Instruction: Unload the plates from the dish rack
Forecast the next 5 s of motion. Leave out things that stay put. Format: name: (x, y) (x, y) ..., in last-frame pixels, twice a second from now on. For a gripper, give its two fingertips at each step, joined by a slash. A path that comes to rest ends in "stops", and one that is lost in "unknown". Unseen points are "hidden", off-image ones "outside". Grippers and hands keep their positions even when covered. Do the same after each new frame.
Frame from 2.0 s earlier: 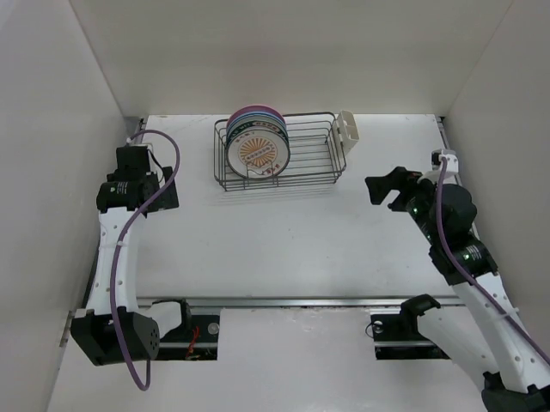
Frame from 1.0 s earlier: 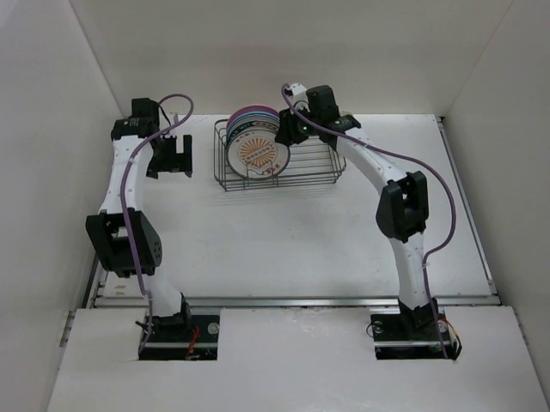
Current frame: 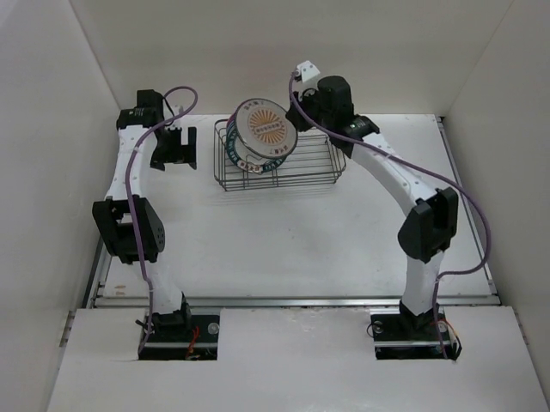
orange sunburst plate: (266, 129) (286, 165) (287, 234) (279, 247) (280, 248) (280, 248) (280, 248) (280, 248) (280, 248) (280, 248) hidden
plate with green lettered rim: (257, 147) (257, 147) (257, 147) (257, 147) (257, 147) (260, 140) (256, 131) (252, 118) (256, 141) (275, 216) (279, 245)
robot's left gripper: (166, 168)/(196, 167) (195, 140)/(218, 145) (224, 138)/(239, 144) (229, 138)/(237, 142) (230, 139)/(237, 142) (236, 143)/(239, 145) (231, 136)/(234, 138) (227, 125)/(230, 126) (231, 144)/(234, 145) (252, 215)/(253, 216) (251, 215)/(257, 221)
robot's right gripper: (286, 115)/(288, 114) (300, 135)/(300, 135) (295, 203)/(295, 203) (287, 217)/(292, 215) (281, 217)/(290, 211) (284, 217)/(293, 211) (283, 216)/(293, 210) (286, 209)/(296, 203) (300, 176)/(314, 172) (313, 168)/(330, 166) (311, 167)/(331, 165)

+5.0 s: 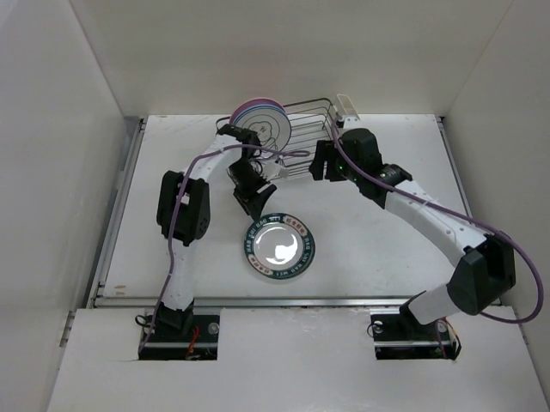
white plate with flower outline: (261, 133) (261, 133) (261, 133) (259, 133) (261, 130) (268, 120) (275, 165) (281, 220) (280, 247) stops
robot's left gripper: (251, 215)/(257, 221) (221, 167)/(238, 170) (227, 173)/(235, 172) (224, 167)/(226, 167) (221, 169)/(225, 169) (221, 169)/(225, 169) (217, 162)/(224, 162) (216, 127)/(230, 129) (221, 121)/(238, 125) (232, 129)/(243, 132) (234, 131)/(236, 131)
robot's right gripper: (311, 167)/(331, 165) (293, 120)/(313, 118) (277, 127)/(292, 124) (284, 134)/(284, 134) (289, 130)/(289, 130) (295, 110)/(295, 110) (305, 145)/(306, 145) (306, 204)/(306, 204) (300, 223)/(311, 217) (301, 212)/(315, 205) (299, 209)/(313, 202)

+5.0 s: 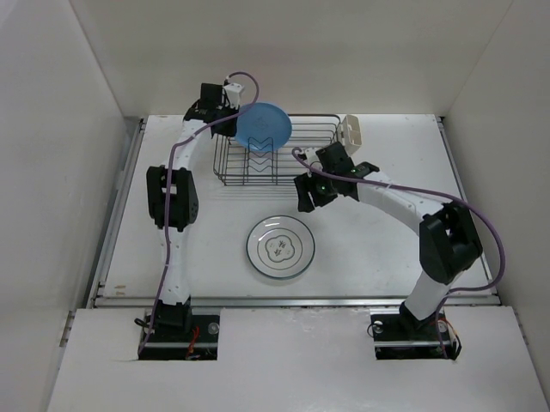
blue plate: (262, 127) (260, 130) (258, 126) (256, 134) (255, 132) (257, 134) (258, 131) (262, 116) (290, 108) (358, 153) (373, 209)
robot's left gripper: (234, 131)/(237, 131) (230, 132)/(232, 132) (228, 131)/(230, 131) (227, 137)/(229, 138) (221, 128)/(235, 132) (214, 135)/(232, 139) (203, 150)/(220, 151) (221, 168)/(226, 168) (223, 168)/(225, 168) (222, 168)/(224, 168) (219, 171)/(221, 170)
robot's right gripper: (299, 209)/(313, 202) (296, 200)/(312, 192) (288, 161)/(308, 155) (280, 122)/(293, 121) (286, 130)/(286, 130) (288, 133)/(288, 133) (292, 130)/(292, 130) (295, 115)/(295, 115) (329, 107)/(329, 107) (389, 169)/(389, 169) (384, 241)/(384, 241)

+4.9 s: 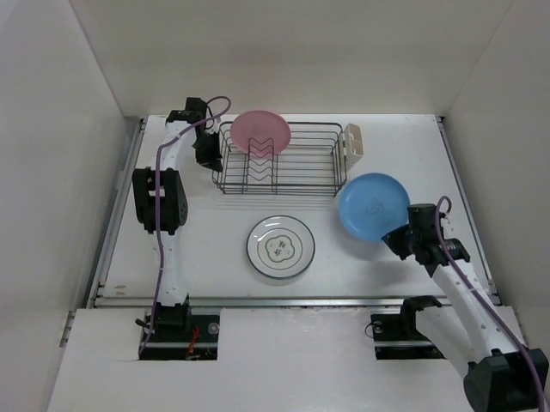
blue plate: (374, 207) (367, 227) stops
pink plate: (260, 133) (259, 134) (259, 134) (259, 134) (258, 134) (257, 134) (256, 134) (254, 133) (255, 119) (273, 72) (345, 165)
robot's right gripper: (386, 238)/(386, 238) (376, 256)/(376, 256) (377, 243)/(384, 263) (415, 162)/(433, 186) (276, 129)/(299, 119) (265, 130)/(274, 126) (266, 108)/(284, 100) (270, 137)/(277, 134) (277, 124)/(280, 122) (298, 83)/(301, 83) (371, 182)/(373, 184)

